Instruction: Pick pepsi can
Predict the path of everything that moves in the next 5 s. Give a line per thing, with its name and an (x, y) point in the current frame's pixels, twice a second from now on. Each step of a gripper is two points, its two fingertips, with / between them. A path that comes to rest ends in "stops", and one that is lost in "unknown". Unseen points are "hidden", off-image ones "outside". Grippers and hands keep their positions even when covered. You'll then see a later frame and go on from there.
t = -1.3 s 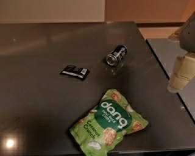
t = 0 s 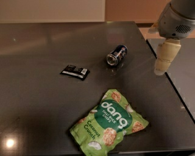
robot gripper with beige fingers: (158, 74)/(149, 32) (151, 66)/(138, 30) (144, 62)/(130, 31) (139, 61)/(124, 33) (135, 61)/(119, 35) (131, 63)/(115, 39) (128, 65)/(113, 43) (125, 65)/(113, 49) (122, 63)/(115, 52) (125, 61)/(117, 50) (125, 58)/(117, 47)

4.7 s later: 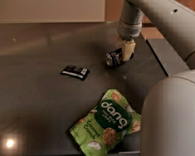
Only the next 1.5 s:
blue Pepsi can: (120, 57) (119, 53) (118, 49) (116, 42)
robot gripper with beige fingers: (125, 60)/(118, 49) (125, 57)/(117, 45) (124, 54)/(116, 41) (122, 48)/(114, 33)

